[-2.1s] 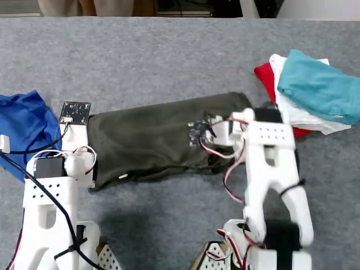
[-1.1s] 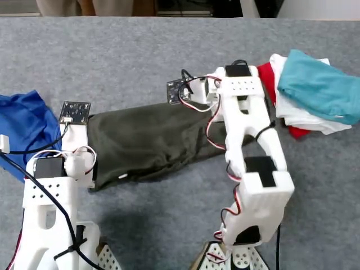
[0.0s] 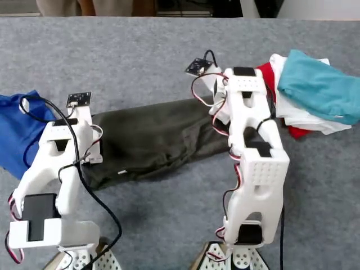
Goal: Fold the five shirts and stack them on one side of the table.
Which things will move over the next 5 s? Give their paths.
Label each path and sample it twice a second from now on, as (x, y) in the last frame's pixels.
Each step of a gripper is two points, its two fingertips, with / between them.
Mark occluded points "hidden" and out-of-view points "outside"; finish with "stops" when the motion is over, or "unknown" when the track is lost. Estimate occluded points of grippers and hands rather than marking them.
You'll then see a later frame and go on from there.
dark olive green shirt: (168, 138) (166, 138) (165, 138) (168, 136) (174, 134) (179, 132) (198, 129) (213, 127) (218, 127) (219, 126) (221, 125)
left gripper: (102, 153)/(92, 154) (98, 150)/(90, 152) (94, 148)/(88, 150) (101, 142)/(96, 144) (112, 135)/(107, 137) (123, 128)/(118, 129) (181, 123)/(175, 123) (227, 121)/(221, 121) (244, 127)/(238, 127) (224, 123)/(218, 123) (205, 119)/(199, 120)
right gripper: (226, 124)/(231, 120) (237, 120)/(242, 117) (249, 117)/(254, 114) (274, 123)/(279, 120) (303, 130)/(308, 128) (332, 138)/(337, 136) (352, 157)/(357, 156) outside outside outside outside

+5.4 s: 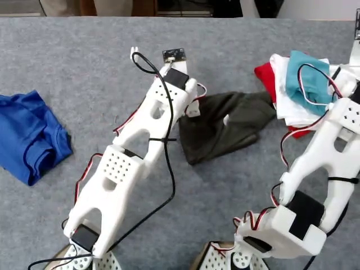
dark olive green shirt: (222, 124) (216, 123) (216, 123) (216, 123) (209, 123) (200, 122) (189, 121) (188, 122) (188, 122) stops
left gripper: (190, 116)/(183, 118) (178, 113)/(172, 114) (161, 117)/(154, 120) (178, 111)/(171, 114) (172, 112)/(166, 115) (164, 113)/(157, 115) (151, 111)/(145, 113) (117, 111)/(111, 113) (107, 127)/(101, 128) (106, 130)/(100, 132) (106, 130)/(100, 132)
right gripper: (319, 123)/(326, 122) (319, 123)/(326, 122) (315, 121)/(322, 121) (307, 120)/(313, 119) (298, 119)/(304, 118) (285, 118)/(292, 116) (254, 112)/(261, 109) (212, 101)/(219, 97) (198, 103)/(206, 99) (210, 113)/(217, 109) (227, 124)/(233, 120)

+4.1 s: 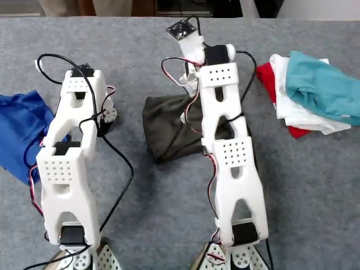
dark olive green shirt: (188, 122) (189, 122) (191, 123) (191, 123) (191, 123) (191, 123) (191, 124) (193, 125) stops
left gripper: (106, 130)/(100, 132) (106, 130)/(100, 132) (106, 130)/(100, 132) (106, 130)/(100, 132) (106, 130)/(100, 132) (106, 130)/(100, 132) (106, 130)/(100, 132) (109, 127)/(103, 129) (116, 120)/(109, 123) (144, 114)/(137, 116) (159, 118)/(153, 120)
right gripper: (197, 104)/(204, 100) (214, 115)/(220, 111) (226, 120)/(231, 117) (200, 111)/(208, 105) (192, 113)/(200, 108) (197, 118)/(203, 113) (209, 127)/(215, 123) (222, 130)/(227, 126) (224, 116)/(230, 112) (225, 107)/(232, 103) (230, 134)/(238, 130)

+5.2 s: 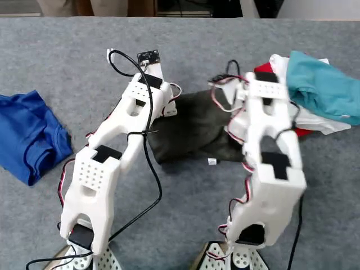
left gripper: (165, 120)/(159, 121) (164, 119)/(158, 120) (163, 118)/(157, 119) (159, 115)/(153, 117) (158, 114)/(152, 116) (158, 113)/(151, 116) (151, 104)/(145, 107) (152, 98)/(146, 101) (162, 106)/(156, 108) (158, 106)/(152, 109) (143, 96)/(137, 99)
right gripper: (233, 145)/(240, 141) (226, 139)/(233, 136) (219, 134)/(227, 130) (228, 140)/(235, 136) (225, 124)/(232, 120) (218, 108)/(225, 104) (224, 104)/(231, 100) (229, 99)/(236, 96) (227, 104)/(233, 101) (225, 107)/(232, 103) (224, 105)/(230, 101)

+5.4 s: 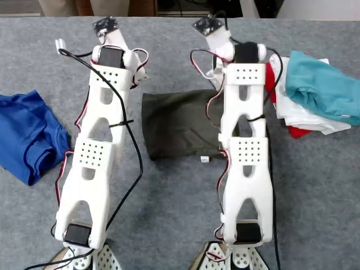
left gripper: (141, 88)/(134, 92) (148, 113)/(141, 115) (154, 137)/(148, 138) (156, 144)/(150, 144) (150, 125)/(144, 126) (147, 113)/(141, 114) (149, 110)/(143, 112) (151, 107)/(145, 109) (144, 89)/(132, 93) (141, 89)/(125, 96) (145, 102)/(127, 103)
right gripper: (220, 97)/(227, 93) (220, 101)/(227, 97) (220, 105)/(226, 101) (222, 105)/(229, 101) (228, 99)/(235, 95) (230, 114)/(237, 110) (230, 144)/(237, 140) (236, 151)/(242, 147) (242, 139)/(253, 132) (256, 146)/(269, 137) (263, 173)/(276, 169)

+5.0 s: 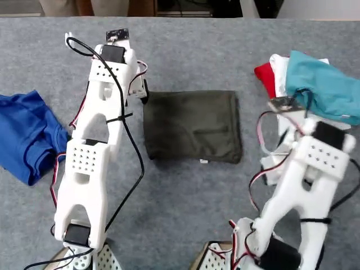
dark olive green shirt: (192, 125) (192, 125) (192, 125) (192, 125) (191, 125) (190, 125) (191, 124) (205, 112) (236, 92) (266, 71) (300, 66)
left gripper: (145, 102)/(127, 103) (151, 89)/(129, 102) (155, 91)/(133, 103) (156, 90)/(135, 102) (157, 99)/(141, 107) (157, 103)/(151, 107) (154, 101)/(145, 107) (115, 78)/(98, 94) (106, 88)/(91, 102) (98, 99)/(83, 111) (94, 103)/(80, 114)
right gripper: (263, 173)/(276, 169) (226, 147)/(244, 155) (214, 141)/(233, 155) (213, 135)/(230, 152) (208, 133)/(221, 149) (209, 136)/(214, 141) (213, 133)/(217, 138) (231, 114)/(236, 118) (255, 94)/(261, 96) (279, 73)/(285, 75) (315, 71)/(321, 74)

